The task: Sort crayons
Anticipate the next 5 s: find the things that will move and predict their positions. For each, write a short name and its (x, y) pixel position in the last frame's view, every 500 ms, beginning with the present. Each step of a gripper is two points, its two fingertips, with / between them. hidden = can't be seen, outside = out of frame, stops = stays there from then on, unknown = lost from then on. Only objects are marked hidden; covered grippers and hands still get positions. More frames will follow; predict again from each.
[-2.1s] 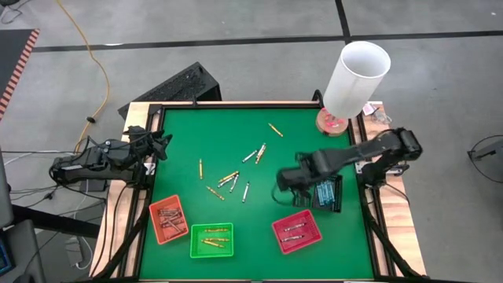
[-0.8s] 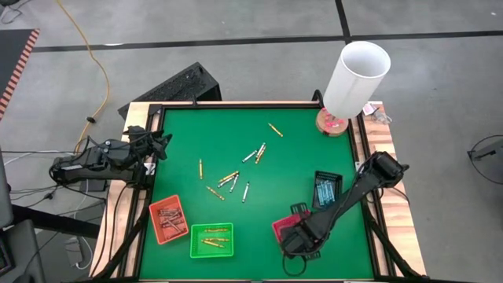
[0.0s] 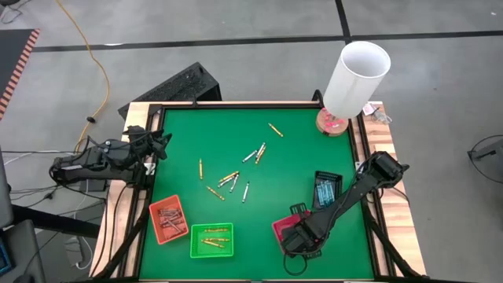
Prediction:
robot's right gripper: (301, 231)/(301, 231) (303, 231)/(303, 231) (301, 232)/(300, 229) (301, 234)/(299, 230) (272, 185)/(272, 181) (247, 150)/(248, 145) (244, 154)/(243, 149) (246, 158)/(244, 150) (246, 158)/(244, 150) (249, 161)/(247, 154) (253, 162)/(250, 155)

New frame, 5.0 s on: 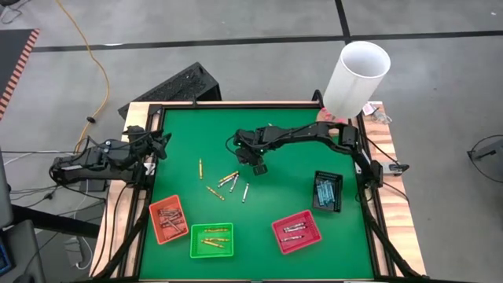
white crayon: hidden (272, 160) (278, 165) (288, 171) (295, 176) (297, 178) stops
yellow crayon: hidden (274, 164) (283, 169) (295, 176) (304, 181) (307, 183) (310, 184) stops
robot's right gripper: (253, 162)/(250, 155) (253, 159)/(253, 158) (251, 156)/(251, 156) (247, 152)/(247, 152) (252, 173)/(252, 173) (271, 213)/(271, 213) (282, 232)/(282, 232) (302, 224)/(302, 224) (300, 227)/(300, 227) (293, 228)/(293, 228) (291, 229)/(290, 228)

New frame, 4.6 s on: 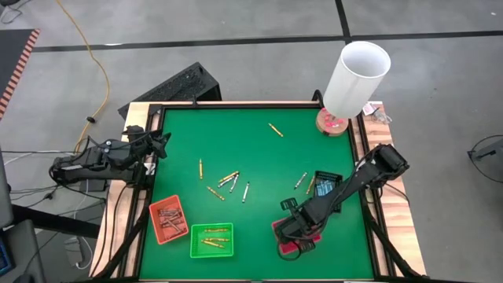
robot's right gripper: (291, 229)/(291, 229) (291, 230)/(290, 228) (290, 230)/(289, 227) (286, 186)/(285, 183) (297, 179)/(294, 175) (307, 189)/(302, 185) (314, 191)/(309, 188) (314, 192)/(309, 188) (308, 191)/(307, 189) (302, 190)/(302, 190) (274, 184)/(274, 184)

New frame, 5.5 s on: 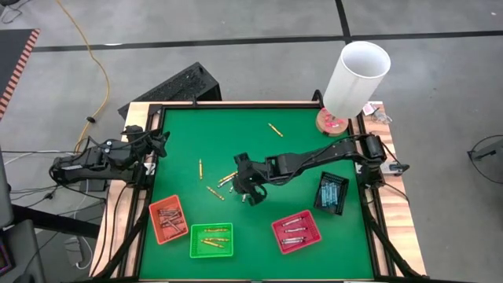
yellow crayon: hidden (214, 199) (218, 213) (215, 211) (210, 215) (209, 222) (213, 230) stops
robot's right gripper: (234, 182)/(234, 182) (212, 196)/(212, 196) (215, 209)/(215, 209) (211, 207)/(211, 207) (209, 208)/(209, 208) (205, 220)/(205, 220) (207, 228)/(207, 228) stops

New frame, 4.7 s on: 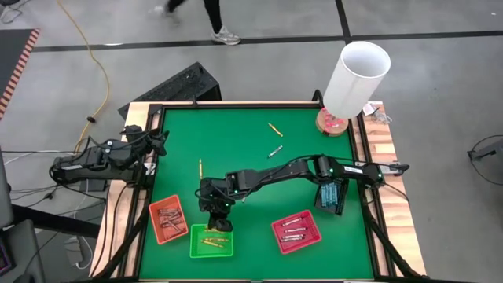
yellow crayon: hidden hidden hidden hidden hidden (229, 176) hidden hidden hidden hidden (198, 211)
white crayon: hidden hidden hidden hidden hidden (226, 182) (230, 187) (237, 194) (239, 195) (240, 195) hidden
white crayon: hidden hidden hidden hidden hidden (234, 183) (236, 184) (241, 185) stops
robot's right gripper: (209, 229)/(209, 227) (209, 229)/(209, 228) (209, 231)/(208, 227) (205, 212)/(204, 207) (218, 179)/(217, 174) (221, 176)/(220, 171) (222, 180)/(221, 175) (226, 181)/(225, 177) (224, 177)/(224, 177) (205, 185)/(205, 185) (193, 216)/(193, 216)

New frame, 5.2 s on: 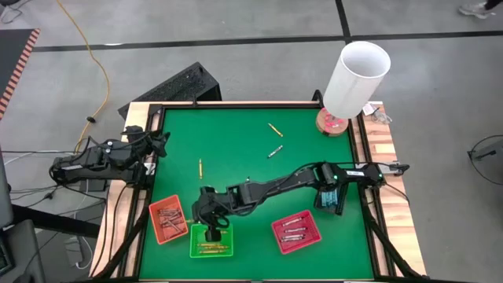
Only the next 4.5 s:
yellow crayon: (196, 221) (202, 230) (204, 231) (207, 232) (208, 242) stops
robot's right gripper: (194, 221)/(194, 221) (200, 232)/(200, 232) (206, 234)/(206, 234) (205, 234)/(206, 232) (202, 233)/(202, 230) (198, 210)/(198, 207) (214, 185)/(215, 182) (215, 189)/(216, 186) (214, 193)/(215, 187) (207, 207)/(208, 199)

